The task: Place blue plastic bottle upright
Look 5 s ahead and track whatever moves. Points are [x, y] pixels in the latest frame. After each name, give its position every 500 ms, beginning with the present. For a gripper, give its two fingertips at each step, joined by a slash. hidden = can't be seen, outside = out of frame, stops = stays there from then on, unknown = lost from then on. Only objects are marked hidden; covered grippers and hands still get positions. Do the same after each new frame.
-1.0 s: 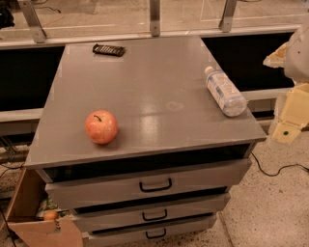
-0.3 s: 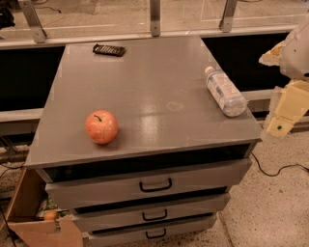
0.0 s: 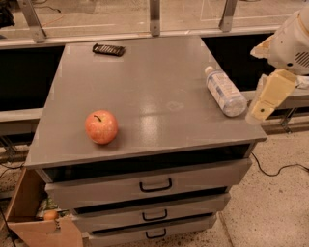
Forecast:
clear plastic bottle with blue label: [226, 93] [226, 93] [226, 93] [226, 93] [226, 93] [226, 92] [227, 90] [224, 87] [215, 80] [207, 67] [212, 56]
robot gripper with yellow fingers: [252, 120]/[252, 53] [229, 101]/[242, 54] [212, 90]/[232, 58] [198, 85]/[223, 61] [191, 85]/[217, 63] [196, 86]/[219, 67] [201, 86]/[221, 72] [202, 83]/[218, 72] [193, 76]/[206, 64] [186, 61]/[197, 49] [193, 48]/[201, 35]

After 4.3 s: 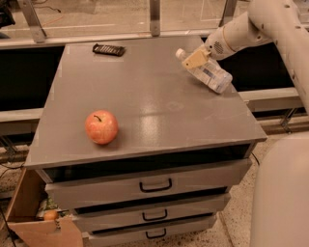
clear plastic bottle with blue label: [205, 71] [210, 60] [216, 48] [219, 42] [218, 48] [218, 55] [218, 59] [218, 62] [218, 63] [217, 64] [215, 65]
robot gripper with yellow fingers: [184, 66]/[195, 54] [190, 52]/[200, 40] [197, 39]/[204, 26] [203, 32]/[209, 19] [207, 39]/[214, 26] [211, 46]/[219, 32] [214, 51]/[222, 37] [216, 55]/[225, 42] [215, 56]/[225, 43] [215, 57]/[224, 44] [212, 66]/[222, 48]

